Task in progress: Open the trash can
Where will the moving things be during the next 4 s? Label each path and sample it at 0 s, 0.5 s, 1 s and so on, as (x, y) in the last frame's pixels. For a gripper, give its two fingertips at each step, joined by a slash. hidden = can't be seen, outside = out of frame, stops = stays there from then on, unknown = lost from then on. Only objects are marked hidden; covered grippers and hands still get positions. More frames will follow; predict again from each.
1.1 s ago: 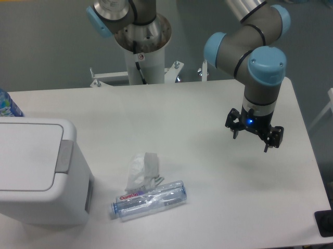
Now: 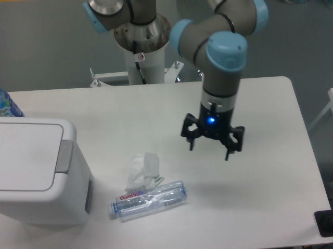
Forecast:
gripper: (225, 158)/(193, 149) (193, 155)/(156, 150) (152, 161)/(111, 156) (115, 166)/(75, 158) (106, 170)/(66, 162) (107, 171)/(67, 163) (107, 171)/(67, 163) (122, 170)/(81, 164) (212, 164)/(173, 167)

